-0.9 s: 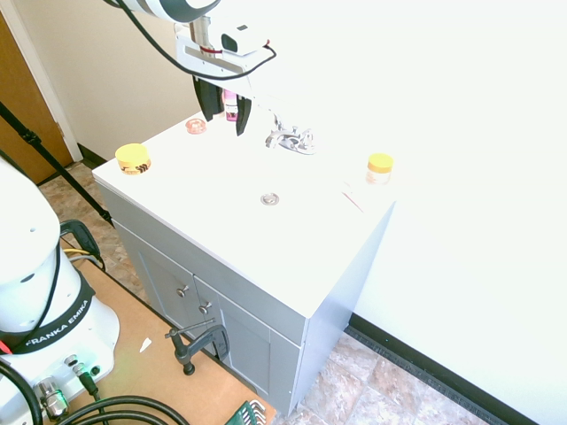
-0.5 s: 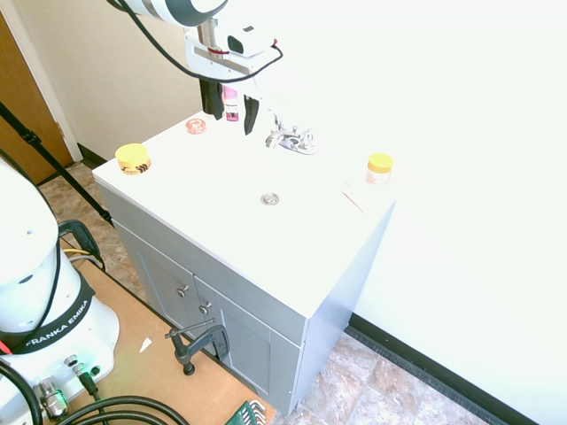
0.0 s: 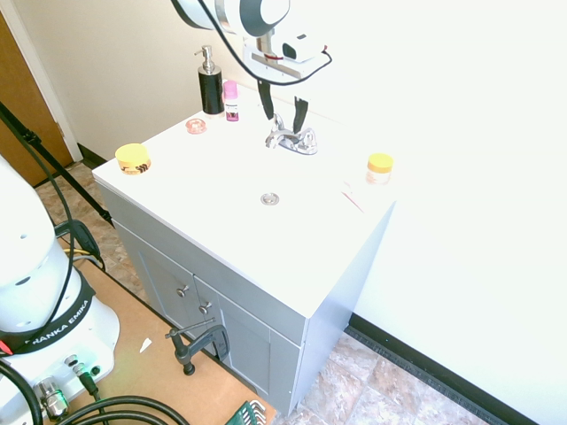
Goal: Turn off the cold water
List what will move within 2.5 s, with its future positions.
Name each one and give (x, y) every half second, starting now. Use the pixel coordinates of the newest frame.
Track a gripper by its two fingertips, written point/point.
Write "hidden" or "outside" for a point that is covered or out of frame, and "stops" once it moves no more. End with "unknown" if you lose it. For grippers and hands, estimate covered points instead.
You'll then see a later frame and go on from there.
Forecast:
gripper: (306, 120)/(283, 107) (328, 131)/(305, 118) (334, 137)/(312, 124) (350, 136)/(327, 124) (351, 134)/(328, 122) (297, 124)/(274, 110)

